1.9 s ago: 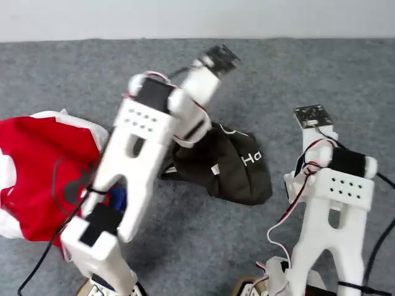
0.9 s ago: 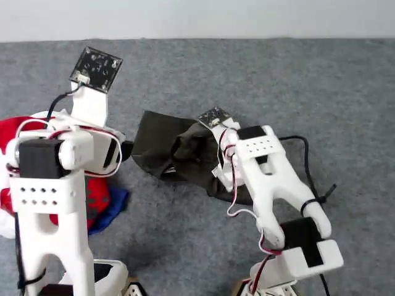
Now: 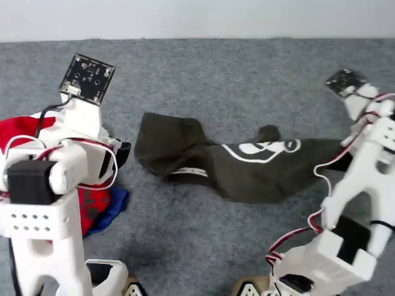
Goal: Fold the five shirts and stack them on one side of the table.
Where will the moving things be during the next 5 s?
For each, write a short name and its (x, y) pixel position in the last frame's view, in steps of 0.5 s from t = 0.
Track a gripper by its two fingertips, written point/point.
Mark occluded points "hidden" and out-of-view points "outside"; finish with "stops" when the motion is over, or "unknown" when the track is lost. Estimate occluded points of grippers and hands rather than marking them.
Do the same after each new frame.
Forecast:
dark green T-shirt: (238, 162) (243, 161) (243, 161) (243, 161) (243, 157) (237, 153) (227, 155) (218, 157) (218, 157) (201, 132) (184, 106)
left gripper: (123, 142)/(131, 145) (123, 142)/(130, 144) (125, 147)/(132, 150) (107, 147)/(114, 149) (104, 147)/(110, 149) (104, 147)/(110, 149) (110, 148)/(118, 151) (126, 154)/(138, 162) (162, 153)/(175, 177) (134, 108)/(144, 124) (107, 62)/(114, 72)
right gripper: (341, 161)/(347, 158) (342, 164)/(354, 154) (255, 166)/(272, 156) (229, 185)/(242, 178) (218, 167)/(225, 163) (202, 136)/(207, 132) (199, 123)/(204, 120) (199, 118)/(204, 114) (200, 117)/(205, 113) (207, 89)/(212, 86) (215, 62)/(220, 58)

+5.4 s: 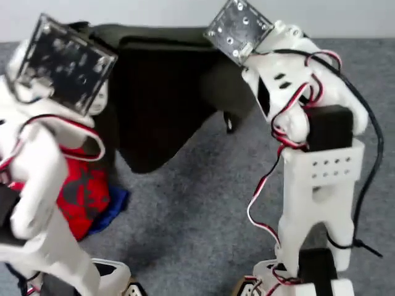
dark green T-shirt: (170, 86) (206, 133) (230, 136) (230, 136) (230, 136) (230, 136) (230, 136) (233, 138) (240, 143) (248, 153) (256, 162)
left gripper: (85, 26)/(90, 30) (79, 50)/(85, 51) (117, 81)/(123, 84) (41, 105)/(51, 109) (8, 149)/(19, 153) (11, 152)/(22, 156) (11, 152)/(22, 156) (16, 149)/(28, 154) (48, 151)/(61, 159) (107, 166)/(119, 179) (167, 180)/(178, 199)
right gripper: (220, 39)/(226, 36) (253, 69)/(259, 66) (283, 114)/(294, 109) (236, 141)/(253, 132) (160, 175)/(175, 162) (149, 188)/(162, 173) (153, 183)/(160, 172) (164, 161)/(169, 157) (206, 154)/(211, 150) (275, 172)/(280, 168) (343, 190)/(348, 186)

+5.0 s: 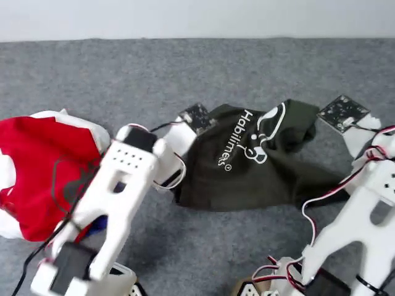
dark green T-shirt: (256, 162) (257, 163) (256, 163) (250, 164) (251, 166) (252, 168) (252, 167) (260, 159) (258, 134) (242, 113) (252, 134)
left gripper: (167, 180)/(178, 199) (179, 185)/(187, 200) (175, 198)/(179, 203) (156, 193)/(162, 198) (164, 196)/(174, 208) (171, 198)/(182, 214) (170, 198)/(178, 208) (163, 164)/(167, 168) (140, 85)/(144, 90) (100, 40)/(104, 47) (71, 63)/(77, 74)
right gripper: (343, 190)/(348, 186) (342, 192)/(347, 187) (342, 192)/(347, 187) (342, 192)/(347, 187) (339, 193)/(344, 189) (337, 194)/(342, 190) (337, 194)/(342, 190) (341, 183)/(346, 178) (357, 122)/(363, 118) (379, 42)/(386, 39) (388, 48)/(394, 45)

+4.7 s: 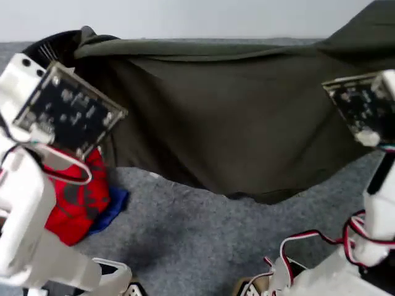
dark green T-shirt: (246, 111) (256, 149) (259, 160) (255, 157) (253, 148) (254, 143) (255, 164) (255, 178) (253, 185) (252, 188) (252, 188)
left gripper: (80, 33)/(82, 42) (65, 83)/(74, 96) (116, 96)/(122, 104) (147, 100)/(151, 105) (156, 96)/(160, 101) (160, 92)/(163, 97) (159, 124)/(162, 129) (157, 158)/(160, 163) (156, 186)/(160, 190) (155, 197)/(161, 203) (157, 191)/(168, 203)
right gripper: (386, 28)/(393, 25) (389, 62)/(394, 59) (373, 38)/(379, 34) (357, 25)/(363, 21) (345, 17)/(352, 14) (337, 10)/(343, 7) (328, 65)/(333, 62) (330, 115)/(336, 112) (334, 165)/(339, 161) (329, 201)/(337, 196) (332, 208)/(346, 201)

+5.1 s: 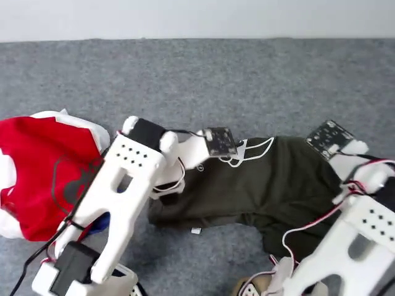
left gripper: (157, 190)/(170, 202) (157, 153)/(175, 161) (149, 152)/(162, 159) (157, 147)/(169, 152) (173, 142)/(187, 147) (166, 140)/(180, 145) stops
right gripper: (333, 208)/(348, 201) (309, 175)/(325, 168) (311, 175)/(325, 171) (313, 174)/(326, 172) (310, 188)/(322, 187) (301, 211)/(314, 210) (301, 214)/(316, 213) (298, 227)/(312, 227) (304, 231)/(317, 232) (299, 232)/(312, 235) (296, 233)/(309, 236)

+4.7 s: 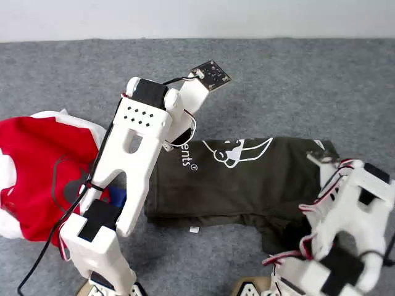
left gripper: (164, 142)/(179, 146) (164, 142)/(179, 146) (164, 142)/(179, 146) (164, 142)/(179, 146) (164, 142)/(179, 146) (168, 144)/(182, 148) (190, 156)/(204, 162) (232, 180)/(243, 194) (267, 209)/(274, 229) (267, 218)/(272, 240) (264, 224)/(269, 241)
right gripper: (295, 233)/(309, 236) (297, 233)/(310, 237) (300, 234)/(312, 237) (305, 236)/(317, 237) (298, 242)/(311, 244) (313, 230)/(328, 227) (321, 225)/(337, 221) (315, 220)/(330, 217) (309, 224)/(323, 220) stops

